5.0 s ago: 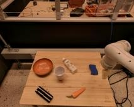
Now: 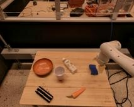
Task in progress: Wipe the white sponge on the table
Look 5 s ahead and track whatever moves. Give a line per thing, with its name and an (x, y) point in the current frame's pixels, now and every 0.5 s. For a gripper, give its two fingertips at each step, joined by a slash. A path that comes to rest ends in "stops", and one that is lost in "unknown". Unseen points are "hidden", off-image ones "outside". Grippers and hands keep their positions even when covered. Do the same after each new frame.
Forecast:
robot's right gripper: (99, 72)/(92, 59) (99, 72)/(92, 60) (100, 72)/(91, 61) (99, 72)/(90, 61) (98, 72)/(89, 62) (98, 72)/(88, 62) (98, 71)/(88, 62) (97, 71)/(87, 62) (97, 71)/(86, 63) (96, 72)/(85, 64) (96, 72)/(85, 65)

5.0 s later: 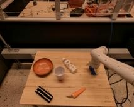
robot's right gripper: (96, 72)/(85, 65) (96, 73)/(85, 65) (95, 73)/(84, 65) (95, 73)/(84, 65) (95, 73)/(85, 65) (95, 73)/(84, 65) (95, 73)/(84, 65) (95, 73)/(85, 65) (95, 73)/(84, 66) (94, 73)/(85, 67) (92, 72)/(87, 69)

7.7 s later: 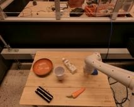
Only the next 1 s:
robot's right gripper: (85, 74)/(84, 73) (86, 75)/(83, 73) (95, 75)/(85, 68)

